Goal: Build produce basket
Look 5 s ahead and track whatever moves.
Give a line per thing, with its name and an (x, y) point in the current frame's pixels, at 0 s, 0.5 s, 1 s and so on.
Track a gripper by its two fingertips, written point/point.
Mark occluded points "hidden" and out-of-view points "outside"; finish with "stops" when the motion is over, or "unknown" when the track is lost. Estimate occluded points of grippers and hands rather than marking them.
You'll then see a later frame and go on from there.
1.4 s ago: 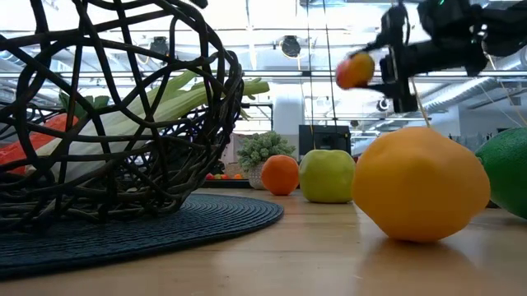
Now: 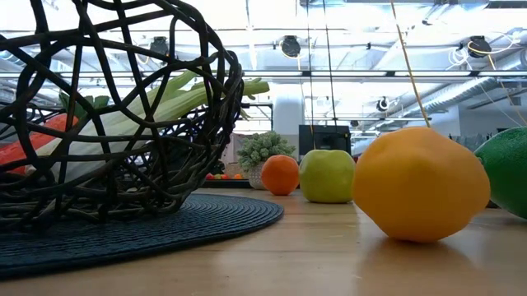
red-yellow mango: hidden hidden hidden hidden hidden hidden hidden hidden (240, 4) (197, 27) (127, 83)
robot's right gripper: outside outside outside outside outside outside outside outside/(262, 4) outside/(235, 46) outside/(214, 48) (214, 10)/(220, 71)

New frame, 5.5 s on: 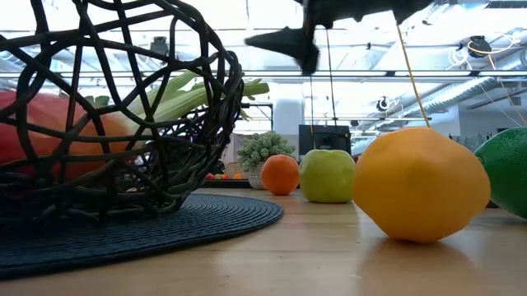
red-yellow mango: (58, 138) (49, 142) (43, 146) stops
dark avocado: hidden hidden hidden hidden hidden hidden hidden (484, 120) (430, 76) (362, 22) (342, 0)
robot's left gripper: outside outside outside outside outside outside outside outside outside outside (296, 14)/outside
robot's right gripper: outside/(256, 41) (320, 34)/(337, 67) (465, 46)/(499, 79) outside outside outside outside (514, 123)/(524, 140) (372, 29)/(373, 52) outside/(342, 17) outside

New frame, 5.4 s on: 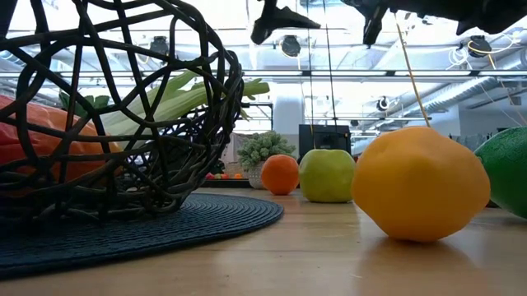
robot's left gripper: (321, 16)/outside outside outside outside outside outside outside outside outside outside outside

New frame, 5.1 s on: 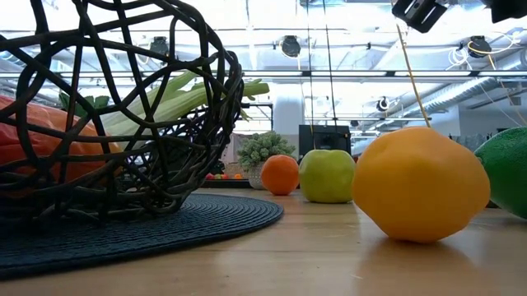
red-yellow mango: (43, 146) (43, 146) (43, 146) (43, 146) (41, 146) (35, 146) (30, 146) stops
robot's left gripper: outside outside outside outside outside (205, 36)/(216, 16) (192, 36)/outside outside outside outside outside

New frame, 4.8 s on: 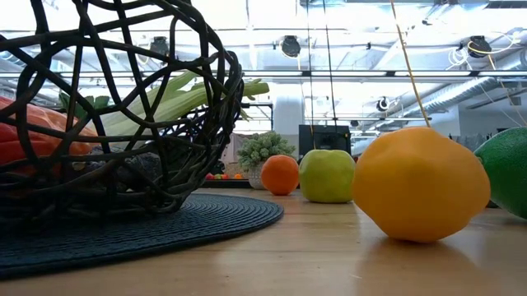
green lime: (522, 173) (522, 173) (522, 173) (522, 173) (522, 173) (520, 162) (517, 142) (515, 128) hidden hidden hidden
robot's right gripper: outside outside outside outside outside/(525, 106) outside/(494, 139) outside/(521, 182) outside/(486, 94) outside outside outside

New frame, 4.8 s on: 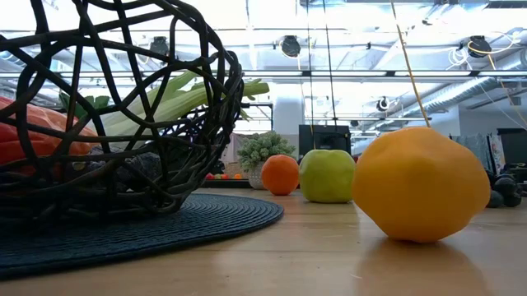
green lime: hidden hidden hidden hidden hidden hidden hidden hidden (324, 1) (321, 7) (317, 18)
robot's left gripper: outside outside outside outside outside outside outside outside outside (294, 8)/outside (307, 25)/outside
robot's right gripper: outside outside outside outside outside outside outside outside outside/(319, 1) outside/(321, 18) (318, 15)/(319, 29)

